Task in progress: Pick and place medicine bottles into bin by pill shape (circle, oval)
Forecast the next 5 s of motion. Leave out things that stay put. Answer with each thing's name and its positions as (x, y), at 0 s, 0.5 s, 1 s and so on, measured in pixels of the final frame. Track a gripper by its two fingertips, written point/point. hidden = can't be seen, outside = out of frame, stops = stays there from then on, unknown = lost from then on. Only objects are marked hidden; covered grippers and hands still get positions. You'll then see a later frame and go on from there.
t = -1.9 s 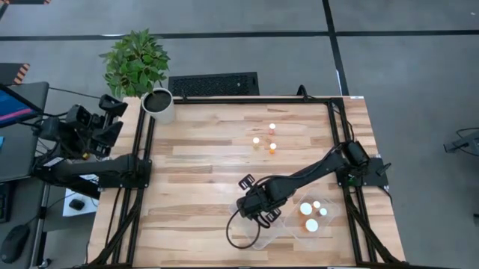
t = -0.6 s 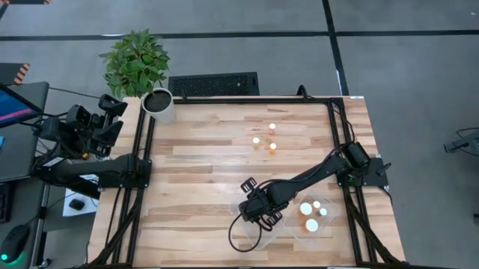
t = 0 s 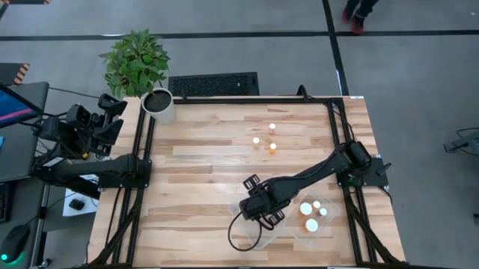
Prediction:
robot's left gripper: (127, 102)/(124, 119) (119, 103)/(117, 117) (146, 114)/(148, 126) (180, 142)/(179, 153) (187, 149)/(187, 160) (185, 143)/(188, 157) (183, 138)/(188, 152) (186, 145)/(187, 160) stops
robot's right gripper: (261, 205)/(255, 196) (270, 156)/(269, 144) (273, 150)/(272, 140) stops

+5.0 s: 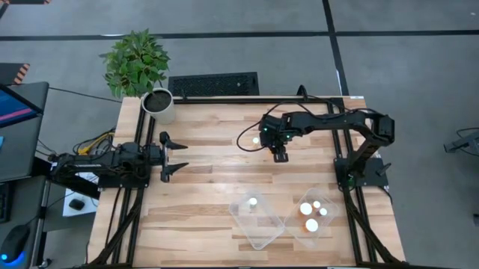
robot's right gripper: (270, 151)/(269, 142) (271, 152)/(270, 143) (271, 151)/(270, 144) (272, 151)/(271, 146) (272, 163)/(271, 157) (269, 206)/(267, 198) (262, 220)/(260, 213) (264, 224)/(263, 217) (262, 217)/(261, 210) stops

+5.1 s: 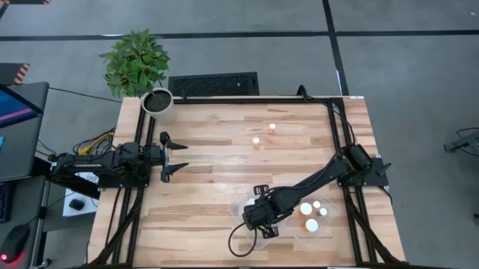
robot's right gripper: (260, 218)/(259, 211) (263, 216)/(262, 209) (264, 218)/(262, 207) (268, 215)/(265, 203) (260, 175)/(258, 163) (254, 149)/(254, 138) (253, 146)/(253, 134) (256, 145)/(255, 133) (256, 146)/(255, 134) stops

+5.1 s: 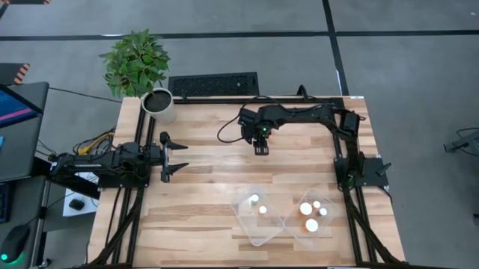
robot's right gripper: (256, 146)/(256, 137) (256, 144)/(256, 139) (257, 150)/(256, 145) (257, 181)/(256, 174) (252, 209)/(250, 202) (251, 210)/(248, 203) (249, 212)/(246, 205) (250, 212)/(247, 205) (251, 211)/(249, 204) (254, 212)/(250, 201) (260, 178)/(257, 165)

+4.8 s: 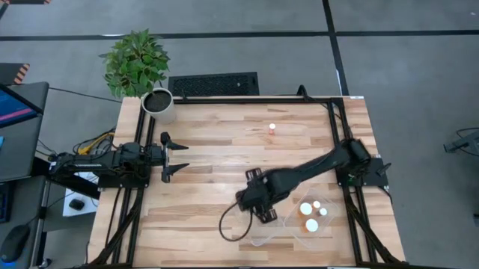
small pink medicine bottle: (272, 129) hidden hidden hidden hidden hidden hidden hidden (265, 220) hidden hidden
robot's right gripper: (257, 205)/(253, 192) (266, 143)/(267, 130) (271, 135)/(274, 122) (271, 135)/(274, 121) (270, 131)/(273, 119) (271, 129)/(273, 121) (270, 129)/(271, 125) (268, 152)/(269, 147) (270, 212)/(268, 206) (269, 221)/(268, 215) (268, 221)/(266, 215)

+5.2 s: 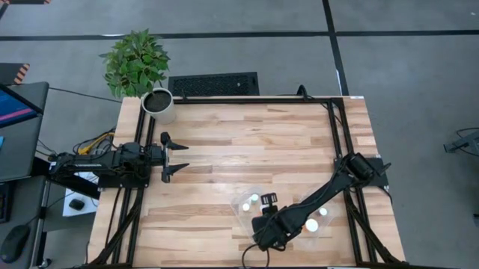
robot's right gripper: (268, 222)/(267, 216) (271, 225)/(269, 213) (285, 184)/(284, 169) (310, 155)/(313, 143) (313, 183)/(308, 172) (321, 193)/(314, 180) (310, 182)/(307, 169) (301, 173)/(300, 161) stops

